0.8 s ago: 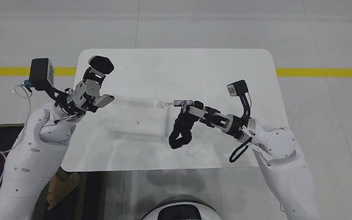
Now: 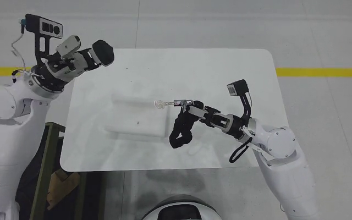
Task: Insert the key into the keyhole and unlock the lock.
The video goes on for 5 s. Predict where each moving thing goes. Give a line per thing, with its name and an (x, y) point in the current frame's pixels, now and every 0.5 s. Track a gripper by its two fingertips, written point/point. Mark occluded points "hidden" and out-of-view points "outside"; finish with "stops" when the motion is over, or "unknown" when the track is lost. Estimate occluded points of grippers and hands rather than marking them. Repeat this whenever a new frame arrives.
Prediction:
black fabric-covered chain lock: (184, 124) (180, 128) (178, 130) (178, 130) (177, 130) (178, 129) (180, 128) stops
silver key: (163, 104) (159, 109) (157, 111) (157, 112) (156, 112) (157, 111) (160, 109) (162, 108) (162, 113) stops
robot's left gripper: (112, 49)/(77, 40) (145, 111)/(128, 103) (153, 115)/(146, 111) (151, 112)/(151, 112) (154, 113)/(154, 113) (156, 112)/(156, 112) (154, 105)/(154, 106) (156, 108)/(156, 108) (159, 115)/(159, 116) (164, 111)/(164, 112) (166, 112)/(166, 113)
robot's right gripper: (188, 109)/(187, 109) (184, 116)/(184, 116) (179, 116)/(180, 116) (179, 117)/(179, 117) (178, 118)/(178, 118) (179, 116)/(179, 116) (181, 114)/(181, 113) (185, 114)/(185, 114) stops

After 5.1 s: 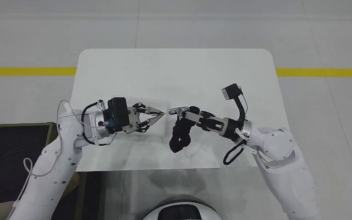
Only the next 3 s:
black fabric-covered chain lock: (182, 128) (182, 129) (193, 121) (203, 113) (210, 111) stops
silver key: (161, 114) (161, 116) (181, 102) (201, 88) (218, 85) (228, 80) (228, 80)
robot's left gripper: (164, 113)/(164, 113) (163, 114)/(163, 117) (153, 95)/(163, 137) stops
robot's right gripper: (184, 115)/(184, 115) (184, 113)/(184, 113) (217, 90)/(217, 89) (211, 95)/(212, 94) (226, 91)/(229, 91) (224, 90)/(228, 104) (224, 91)/(229, 104)

